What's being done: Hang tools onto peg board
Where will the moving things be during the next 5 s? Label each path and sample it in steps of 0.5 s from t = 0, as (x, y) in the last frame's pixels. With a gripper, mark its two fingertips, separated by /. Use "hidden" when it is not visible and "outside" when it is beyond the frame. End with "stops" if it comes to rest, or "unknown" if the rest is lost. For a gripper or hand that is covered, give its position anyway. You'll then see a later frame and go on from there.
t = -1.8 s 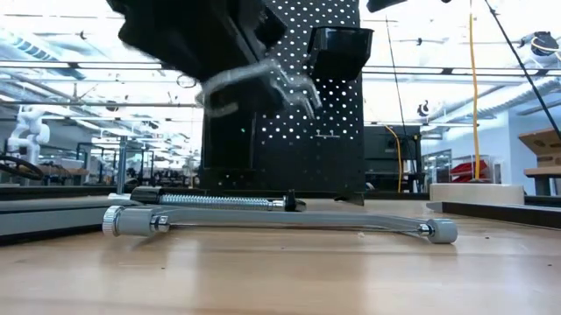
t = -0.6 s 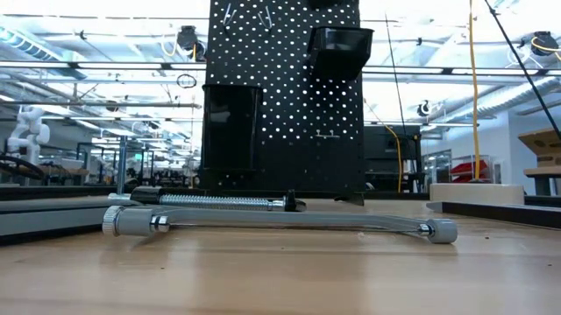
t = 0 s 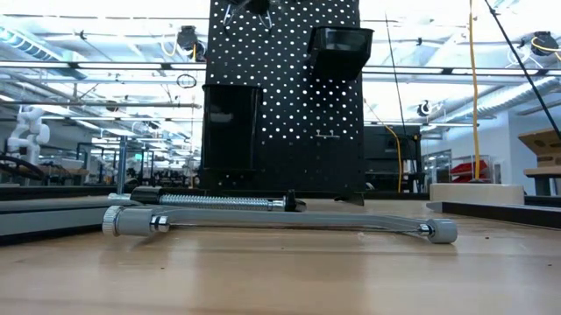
small silver metal clamp: (248, 3) (252, 3) (253, 3) (294, 7) hidden hidden (340, 10) (340, 14) hidden hidden hidden
robot's left gripper: (266, 10)/(266, 10) (277, 8)/(277, 8) (279, 8)/(279, 5) (241, 10)/(234, 3) outside outside outside outside outside outside outside
robot's right gripper: outside outside outside (310, 27)/(310, 27) outside (340, 2)/(340, 2) (338, 18)/(338, 18) (336, 15)/(336, 16) (334, 13)/(340, 21) outside outside/(339, 2)

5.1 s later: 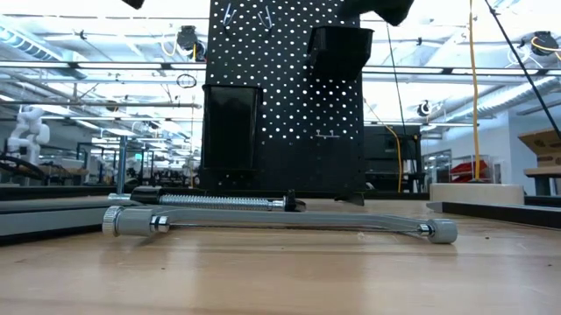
red-handled screwdriver: hidden hidden hidden hidden hidden hidden hidden (491, 112) (463, 89) (397, 2) hidden
robot's left gripper: outside (197, 44)/(182, 34) (199, 46)/(183, 35) (198, 46)/(182, 34) (198, 46)/(181, 35) (198, 47)/(181, 35) (207, 49)/(193, 40) (230, 17)/(219, 4) outside outside outside
robot's right gripper: outside/(340, 15) (389, 98)/(390, 104) (502, 129)/(507, 124) outside outside outside outside (486, 121)/(486, 121) (430, 76)/(430, 76) outside outside

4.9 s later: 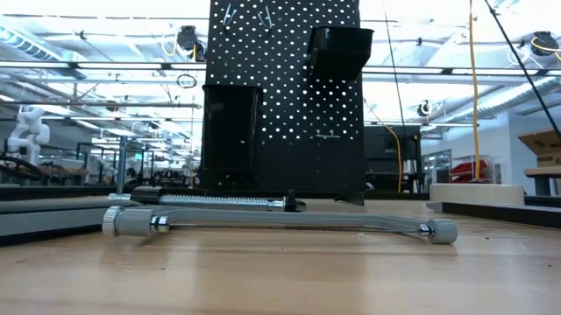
robot's left gripper: outside outside outside outside outside outside outside outside outside outside (171, 59)/(170, 58)
robot's right gripper: outside outside outside outside outside outside outside outside outside/(379, 9) stops

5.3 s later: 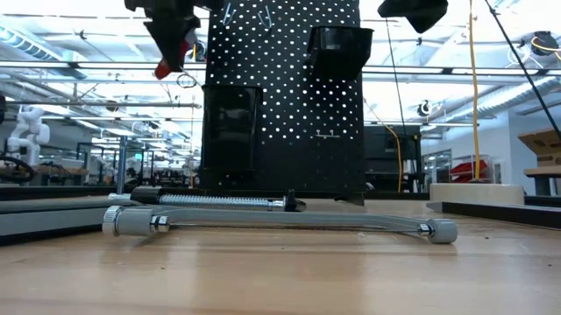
red-handled screwdriver: (173, 60) (186, 55) (204, 56) (216, 77) (225, 105) hidden hidden hidden hidden hidden hidden
robot's left gripper: (177, 71)/(175, 72) (189, 57)/(186, 58) (204, 56)/(199, 59) (211, 58)/(206, 60) (219, 56)/(208, 62) (219, 53)/(209, 60) (193, 26)/(186, 28) outside (140, 5)/(128, 4) outside outside
robot's right gripper: outside/(381, 11) outside/(380, 11) outside/(380, 11) outside/(380, 12) outside/(380, 12) outside/(381, 13) outside/(382, 14) (387, 55)/(377, 67) (383, 68)/(378, 83) (377, 92)/(379, 106) (443, 174)/(451, 174)

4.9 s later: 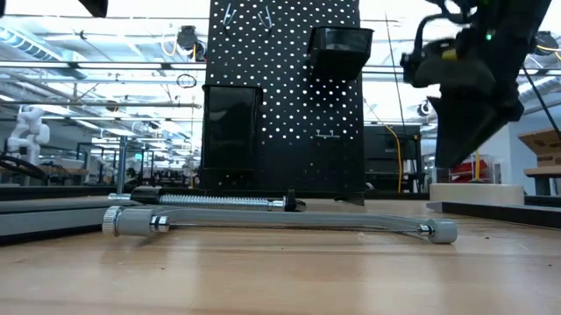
gray and black spirit level: (501, 214) (504, 214) (506, 214) (506, 214) (471, 186) (411, 140) (351, 94) (331, 78) (324, 72) (330, 79) (335, 85)
robot's left gripper: outside outside outside outside outside outside outside (210, 16)/outside (277, 3)/outside (289, 27)/(297, 12) (297, 36)/(305, 22)
robot's right gripper: (441, 168)/(449, 169) (465, 206)/(480, 202) (471, 208)/(495, 203) (479, 201)/(505, 195) (506, 239)/(526, 234) (501, 227)/(505, 224) (327, 81)/(330, 98) (297, 43)/(312, 56) (299, 46)/(314, 58) (306, 53)/(320, 62) (311, 65)/(325, 72)

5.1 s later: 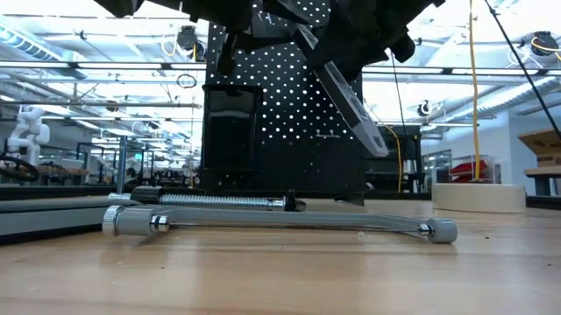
gray and black spirit level: (336, 87) (337, 98) (339, 99) (314, 76) (258, 18) (224, 8) (221, 13) (225, 21) (230, 29) (236, 31) (242, 32)
robot's left gripper: (299, 36)/(307, 21) (314, 57)/(323, 45) (316, 52)/(320, 47) (305, 23)/(308, 17) outside outside outside outside outside outside outside
robot's right gripper: (311, 66)/(325, 72) (312, 80)/(326, 84) (313, 80)/(327, 83) (313, 53)/(330, 71) (331, 2)/(343, 33) stops

